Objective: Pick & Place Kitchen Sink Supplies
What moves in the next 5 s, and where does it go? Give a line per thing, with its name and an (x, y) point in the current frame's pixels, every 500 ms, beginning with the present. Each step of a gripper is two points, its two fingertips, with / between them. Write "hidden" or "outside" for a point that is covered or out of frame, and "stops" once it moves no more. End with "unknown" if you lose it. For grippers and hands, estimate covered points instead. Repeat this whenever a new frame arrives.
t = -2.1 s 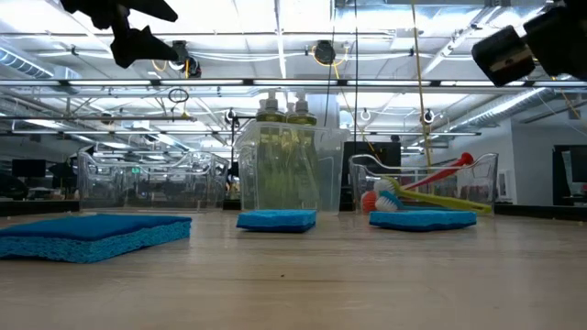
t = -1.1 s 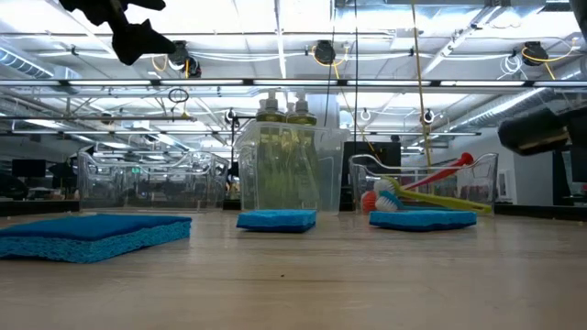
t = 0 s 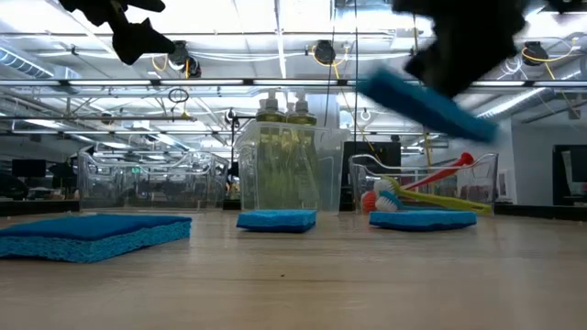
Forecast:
blue sponge: (427, 106) (317, 18) (293, 10) (292, 14) (290, 16) (285, 17) (231, 60) (177, 102) (152, 143) (139, 174) (136, 188)
robot's left gripper: (178, 49)/(164, 9) outside (256, 7)/outside (275, 20)/outside (281, 26)/(295, 1) (288, 18)/(288, 17) (232, 43)/(233, 43) (181, 102)/(182, 101) (153, 150)/(154, 150) (143, 179)/(144, 179) (136, 184)/(145, 185)
robot's right gripper: (425, 129)/(425, 129) outside (304, 16)/(304, 16) (304, 19)/(304, 19) (304, 20)/(304, 20) (301, 16)/(301, 16) (339, 7)/(342, 11) (362, 9)/(364, 14) stops

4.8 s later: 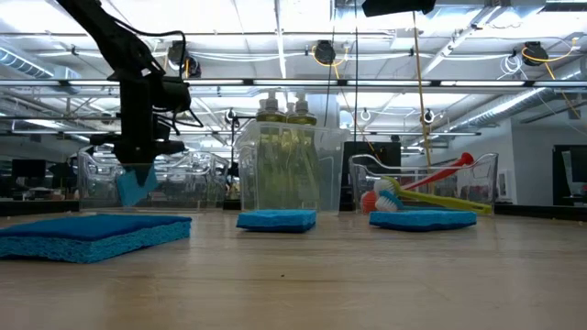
blue sponge: (137, 184) (136, 192) (123, 204) stops
blue sponge: (90, 237) (90, 237) (90, 237) (90, 237) (90, 237) (91, 237) (92, 238) (94, 238) (66, 234) (50, 232) (50, 232)
robot's left gripper: (139, 184)/(144, 185) (129, 178)/(145, 182) (132, 175)/(147, 178) (154, 125)/(166, 114) (143, 98)/(162, 78) (91, 132)/(120, 110) (59, 176)/(96, 156) (65, 256)/(100, 245) (16, 254)/(39, 254) (75, 165)/(86, 160) (38, 160)/(49, 134)

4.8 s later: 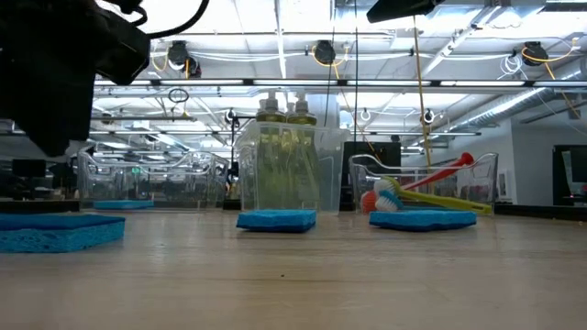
blue sponge: (50, 232) (50, 232) (50, 233) (50, 233) (50, 231) (91, 116) (133, 2) hidden hidden (173, 27) (157, 86)
robot's left gripper: (63, 159)/(81, 142) (13, 160)/outside (11, 189)/outside (8, 265)/outside outside (27, 176)/(26, 176) outside outside outside (173, 10)/(174, 10) (157, 86)/(157, 86)

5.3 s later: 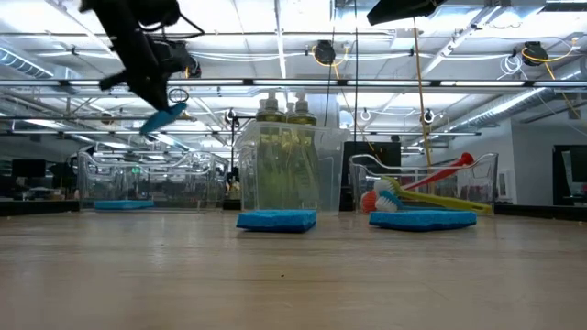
blue sponge: (163, 118) (184, 145) (177, 162) (166, 175) (161, 180) (161, 182) (162, 185) (161, 192) (154, 203) stops
robot's left gripper: (168, 114)/(168, 114) (188, 142)/(188, 142) (181, 152)/(181, 152) (166, 168)/(170, 164) (161, 173)/(165, 169) (150, 180)/(162, 172) (147, 183)/(166, 170) (154, 182)/(164, 177) (149, 183)/(155, 181) (152, 182)/(158, 179) (199, 122)/(203, 115)

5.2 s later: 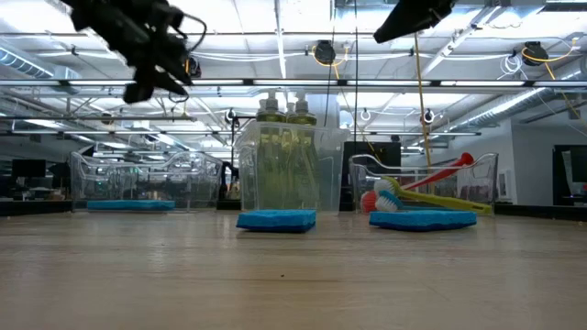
blue sponge: (276, 220) (276, 220) (276, 220) (276, 220) (276, 220) (276, 220) (276, 220) (276, 220) (272, 211) (252, 164) (232, 117)
robot's left gripper: (188, 96)/(192, 87) (209, 48)/(213, 35) (262, 104)/(271, 93) (266, 163)/(279, 155) (267, 170)/(281, 163) (262, 189)/(276, 183) (264, 206)/(279, 200) (256, 200)/(288, 186) (246, 220)/(278, 209) (244, 249)/(251, 248) (215, 161)/(215, 161)
robot's right gripper: (375, 39)/(377, 41) (376, 49)/(377, 51) (383, 61)/(385, 62) (435, 33)/(431, 39) (473, 19)/(464, 30) stops

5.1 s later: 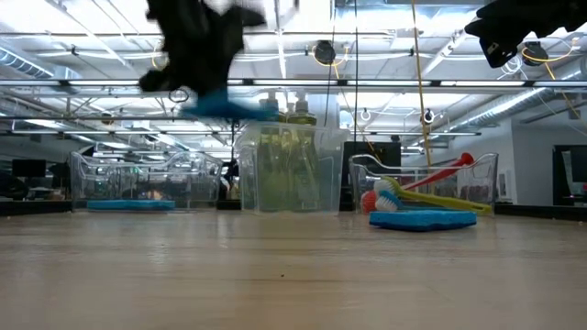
blue sponge: (228, 108) hidden hidden (241, 0) (156, 95) (148, 124) (140, 153) (143, 165) (153, 172) (161, 188) (163, 196)
robot's left gripper: (226, 123)/(227, 123) outside outside outside (147, 99)/(147, 99) (157, 122)/(157, 122) (135, 153)/(135, 153) (133, 163)/(134, 163) (151, 170)/(152, 170) (159, 191)/(161, 191) (156, 181)/(174, 179)

